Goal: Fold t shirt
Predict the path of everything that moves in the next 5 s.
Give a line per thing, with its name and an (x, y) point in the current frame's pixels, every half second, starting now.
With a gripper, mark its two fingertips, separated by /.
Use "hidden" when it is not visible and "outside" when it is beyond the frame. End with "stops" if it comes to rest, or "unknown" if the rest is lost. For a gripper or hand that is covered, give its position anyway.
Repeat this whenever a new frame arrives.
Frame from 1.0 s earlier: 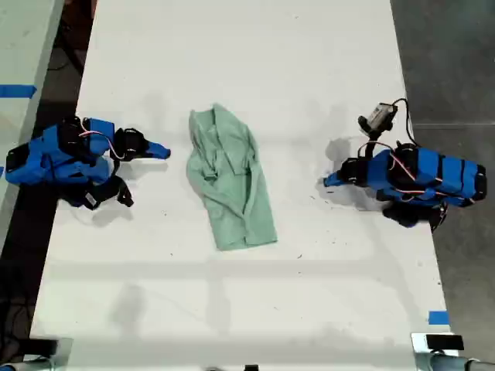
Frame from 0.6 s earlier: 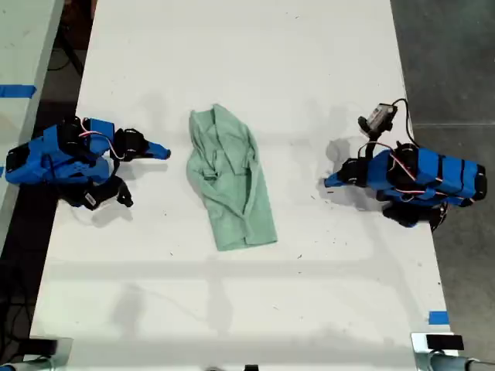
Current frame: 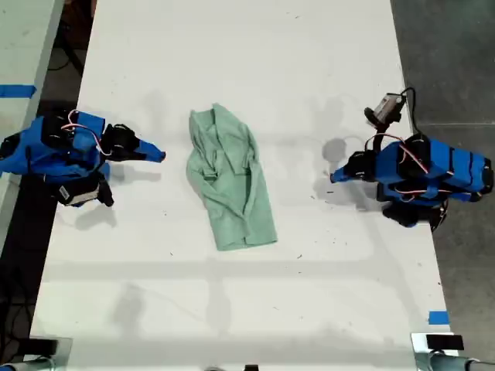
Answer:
green t-shirt: (230, 179) (230, 179) (230, 179) (229, 186) (228, 193) (226, 194) (224, 171) (223, 157) stops
robot's left gripper: (166, 164)/(166, 164) (197, 208)/(197, 208) (215, 238)/(224, 239) (219, 238)/(228, 240) (224, 242)/(224, 242) (210, 246)/(211, 246) (208, 155)/(208, 155) (197, 137)/(205, 137) (197, 120)/(208, 119) (151, 116)/(151, 116) (167, 177)/(167, 177)
robot's right gripper: (334, 180)/(333, 179) (296, 196)/(296, 196) (286, 222)/(274, 225) (280, 226)/(266, 229) (276, 229)/(274, 229) (266, 237)/(264, 238) (255, 153)/(253, 153) (266, 132)/(255, 132) (274, 123)/(259, 122) (316, 144)/(314, 143) (328, 189)/(327, 189)

